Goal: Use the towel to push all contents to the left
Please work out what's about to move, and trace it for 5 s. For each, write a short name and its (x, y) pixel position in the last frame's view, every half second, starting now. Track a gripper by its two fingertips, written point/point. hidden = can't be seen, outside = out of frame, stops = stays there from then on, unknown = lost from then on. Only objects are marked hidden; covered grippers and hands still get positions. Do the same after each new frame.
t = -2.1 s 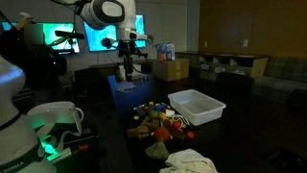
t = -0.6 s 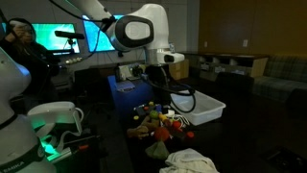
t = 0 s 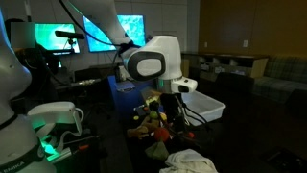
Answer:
white towel: (189, 164) (189, 164) (189, 166) (190, 167) (192, 167) (192, 166) (193, 163) (189, 161) (179, 159) (169, 154) (160, 149)
orange plush vegetable with green leaves: (159, 143) (159, 143) (159, 143) (159, 143) (159, 143) (159, 143) (159, 143) (158, 143) (157, 142) (152, 139) (147, 135)
gripper: (180, 136)/(171, 123) (191, 158)/(180, 142) outside/(189, 161) outside/(195, 167) outside/(196, 171) outside (199, 169)/(199, 169) (193, 161)/(193, 161) (185, 163)/(185, 163) (175, 156)/(174, 156) (165, 149)/(164, 148)

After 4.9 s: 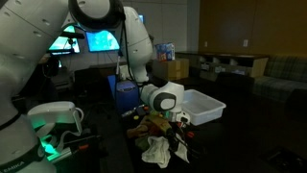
white towel: (162, 150) (156, 145) (151, 139) (149, 134) (150, 134) (154, 136) (154, 143) (147, 146) (138, 146) (130, 142) (129, 136)
orange plush vegetable with green leaves: (149, 136) (144, 132) (140, 128) (138, 124) (138, 122) (140, 124) (139, 124) (138, 124) (136, 123) (135, 122) (134, 120)
brown plush toy: (141, 128) (136, 125) (133, 121) (131, 118) (131, 117) (131, 117) (131, 117) (131, 117) (131, 117) (131, 117) (131, 115)
green ball: (154, 114) hidden hidden hidden hidden (145, 106) (145, 106) hidden hidden hidden hidden
gripper: (167, 150)/(167, 150) (160, 145)/(159, 145) (156, 140)/(155, 140) (153, 134)/(152, 134) (153, 132)/(152, 131) (159, 135)/(158, 134) (161, 143)/(161, 143) (153, 150)/(153, 150) (143, 149)/(142, 149) (135, 142)/(135, 142) (131, 136)/(131, 136)

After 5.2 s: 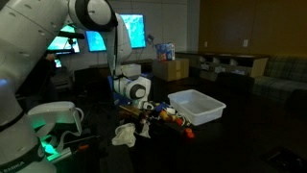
white towel: (129, 134) (131, 130) (132, 125) (133, 121) (133, 118) (136, 116) (142, 116) (147, 116) (160, 122) (177, 134) (189, 144)
orange plush vegetable with green leaves: (134, 120) (133, 116) (132, 113) (133, 110) (133, 107) (134, 106) (135, 106) (135, 107) stops
brown plush toy: (131, 114) (131, 111) (131, 108) (132, 106) (133, 103) (134, 102) stops
dark rectangular block: (175, 128) (175, 128) (174, 128) (170, 128) (166, 127) (164, 126) (164, 126) (164, 126) hidden (166, 126) (167, 127)
gripper: (132, 134)/(132, 134) (134, 130)/(134, 130) (135, 126)/(134, 126) (135, 123)/(135, 123) (134, 118)/(134, 118) (134, 114)/(134, 114) (135, 112)/(135, 112) (144, 111)/(144, 111) (162, 118)/(161, 118) (180, 131)/(180, 131) (195, 143)/(195, 142)

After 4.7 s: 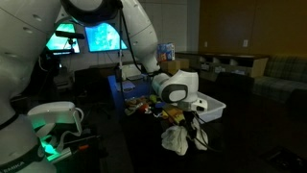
white towel: (182, 138) (192, 147) (195, 146) (196, 142) (191, 136) (184, 130) (177, 125) (168, 120) (161, 116) (156, 114) (154, 112)
white charger with cable: hidden (176, 116) (176, 116) (176, 116) (176, 116) hidden hidden hidden (172, 104) stops
yellow toy: (166, 113) (166, 113) (166, 113) (166, 113) (165, 113) (163, 111) (158, 110) hidden hidden hidden hidden
dark rectangular block: (166, 126) (167, 127) (167, 127) (167, 127) (166, 127) (162, 125) (157, 124) (150, 122) (145, 121) (142, 121) (142, 121)
gripper: (186, 136)/(186, 135) (197, 146)/(197, 145) (202, 150)/(202, 149) (204, 146)/(204, 146) (197, 139)/(197, 139) (188, 131)/(188, 131) (181, 126)/(180, 126) (171, 121)/(171, 121) (163, 118)/(163, 118) (158, 115)/(158, 115) (154, 113)/(153, 113)

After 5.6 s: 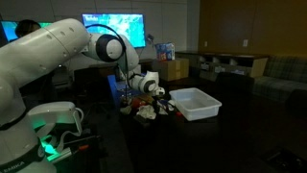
white towel: (152, 111) (159, 120) (166, 129) (168, 137) (154, 140) (146, 138) (145, 131) (144, 124) (147, 120) (150, 121) (150, 126)
dark rectangular block: (142, 121) (142, 121) (142, 121) (142, 121) (142, 120) (141, 120) hidden hidden hidden (136, 111) (136, 111)
gripper: (153, 112)/(153, 112) (166, 115)/(166, 115) (180, 130)/(180, 130) (174, 140)/(174, 139) (158, 144)/(158, 144) (151, 141)/(151, 141) (146, 133)/(146, 133) (145, 124)/(145, 124) (149, 117)/(149, 117) (159, 124)/(159, 124) (158, 128)/(158, 128)

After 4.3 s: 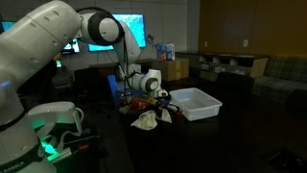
white towel: (150, 119) (150, 124) (149, 128) (139, 126) (137, 122) (135, 118) (134, 114) (134, 110) (136, 105) (141, 104) (154, 112)
dark rectangular block: (136, 111) (136, 111) (136, 111) (136, 111) (136, 110) hidden hidden hidden hidden hidden (135, 104)
gripper: (154, 119)/(154, 119) (160, 127)/(160, 127) (154, 129)/(153, 129) (143, 126)/(142, 126) (140, 123)/(140, 122) (139, 118)/(139, 118) (136, 113)/(136, 113) (137, 111)/(137, 110) (139, 103)/(139, 103) (144, 102)/(144, 102) (157, 111)/(157, 111)

